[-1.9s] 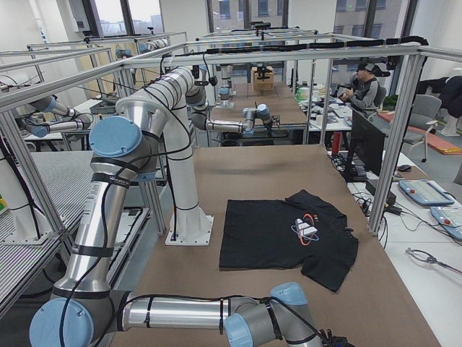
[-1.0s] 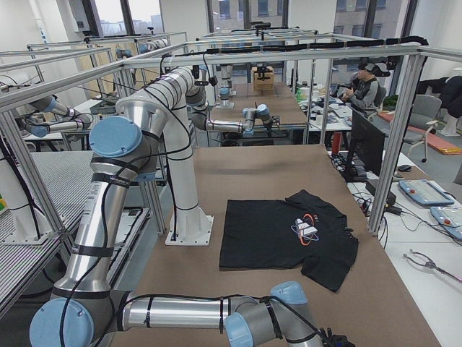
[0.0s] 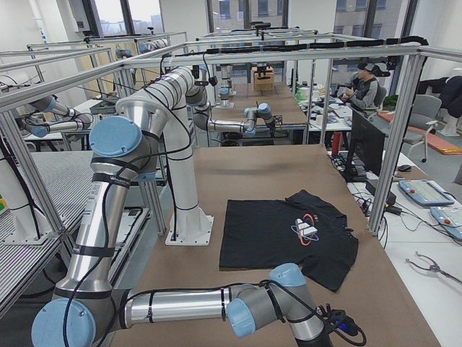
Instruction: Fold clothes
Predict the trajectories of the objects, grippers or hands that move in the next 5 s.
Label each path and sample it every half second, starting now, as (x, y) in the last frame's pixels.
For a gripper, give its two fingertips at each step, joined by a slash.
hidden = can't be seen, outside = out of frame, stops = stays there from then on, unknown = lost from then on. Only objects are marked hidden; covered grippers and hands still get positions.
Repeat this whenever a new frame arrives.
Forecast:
left gripper: (272, 137)/(274, 137) (280, 143)/(282, 142) (288, 148)/(290, 147) (295, 164)/(297, 162) (301, 179)/(303, 178) (302, 187)/(303, 185) (303, 191)/(303, 189) (303, 191)/(304, 189) stops

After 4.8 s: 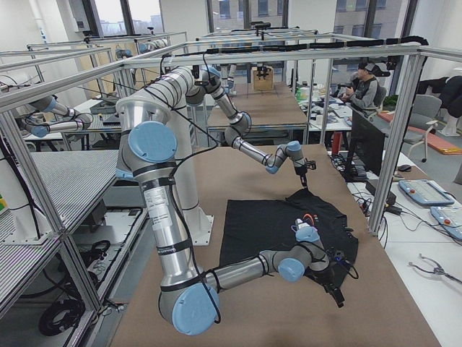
left gripper: (306, 189)/(307, 188) (307, 195)/(307, 194) (307, 201)/(308, 201) (307, 208)/(308, 207) (309, 208)/(310, 207) stops
right gripper: (341, 307)/(343, 301) (340, 307)/(342, 301) (339, 307)/(342, 300) (338, 307)/(341, 300) (337, 306)/(340, 300) (339, 301)/(341, 296) (341, 296)/(343, 291) (338, 295)/(340, 291) (335, 294)/(336, 291) (334, 289)/(335, 286) (334, 280)/(335, 278)

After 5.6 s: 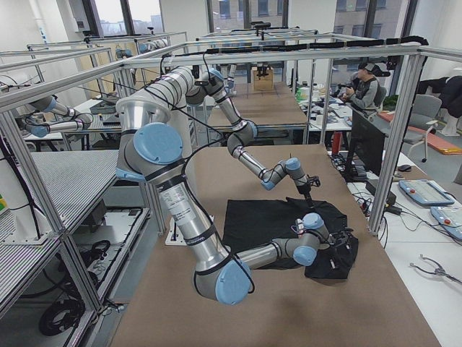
right gripper: (334, 269)/(335, 267) (329, 257)/(331, 256) (325, 245)/(327, 244) (326, 245)/(327, 243) (327, 245)/(328, 243) (327, 244)/(329, 242) (329, 247)/(330, 244) (330, 250)/(331, 246) (327, 253)/(329, 248) (317, 254)/(318, 250) (308, 253)/(310, 249)

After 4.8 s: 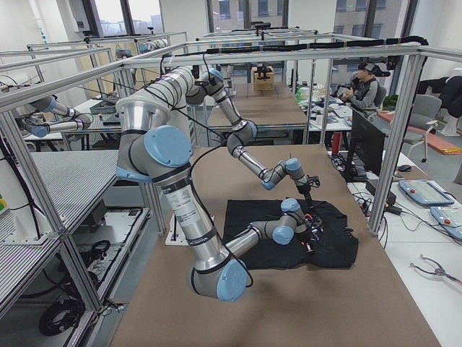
left gripper: (313, 208)/(313, 207) (310, 206)/(311, 204) (307, 203)/(308, 201) (303, 201)/(305, 198) (277, 197)/(279, 195) (248, 193)/(250, 191) (239, 197)/(240, 194) (230, 200)/(232, 197) (226, 203)/(228, 200) stops
right gripper: (311, 255)/(313, 251) (305, 250)/(306, 245) (298, 244)/(300, 240) (292, 238)/(293, 235) (268, 242)/(269, 238) (242, 246)/(244, 242) (236, 252)/(237, 247) (230, 257)/(231, 252) stops

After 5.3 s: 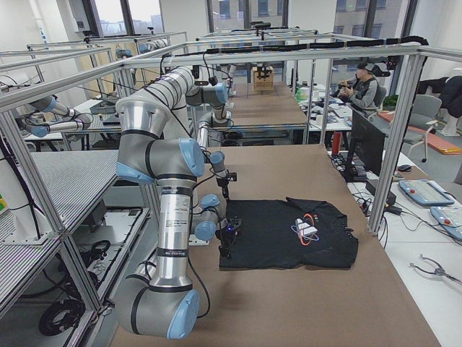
black t-shirt: (287, 235) (287, 235) (287, 235) (287, 235) (287, 235) (287, 235) (287, 235) (290, 234) (291, 232) (276, 230) (260, 227)
left gripper: (227, 201)/(228, 200) (227, 201)/(228, 200) (227, 201)/(228, 200) (227, 201)/(228, 200) (227, 201)/(228, 200) (227, 201)/(228, 200) (227, 201)/(228, 200) (232, 195)/(234, 195) (238, 188)/(239, 187) (227, 180)/(229, 179) (217, 171)/(218, 171)
right gripper: (228, 259)/(230, 254) (226, 264)/(227, 260) (223, 269)/(225, 265) (222, 269)/(223, 265) (220, 268)/(222, 265) (220, 267)/(222, 265) (220, 267)/(222, 265) (228, 258)/(229, 256) (235, 246)/(237, 245) (221, 237)/(222, 236) (206, 228)/(208, 227)

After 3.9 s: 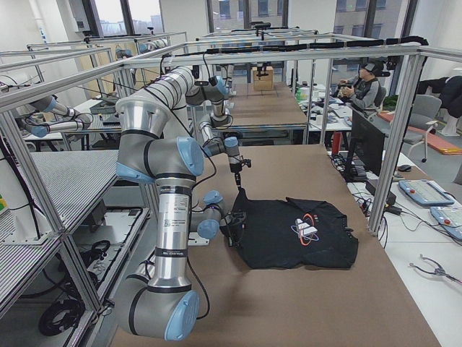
black t-shirt: (292, 233) (277, 230) (262, 228) (247, 225) (251, 227) (257, 229) (262, 229) (266, 230) stops
left gripper: (239, 189)/(240, 188) (228, 181)/(230, 180) (218, 172)/(219, 172) (208, 164)/(209, 164) (223, 165)/(224, 165) (241, 168)/(242, 167) (256, 171)/(257, 171) (269, 175)/(271, 175) (277, 182)/(278, 181) (280, 189)/(282, 188) (281, 194)/(283, 193)
right gripper: (237, 247)/(238, 246) (222, 238)/(224, 237) (208, 229)/(209, 228) (194, 220)/(195, 219) (211, 224)/(213, 222) (233, 229)/(234, 228) (248, 234)/(250, 233) (262, 239)/(264, 238) (272, 247)/(273, 245) (279, 256)/(280, 254) (285, 263)/(286, 261)

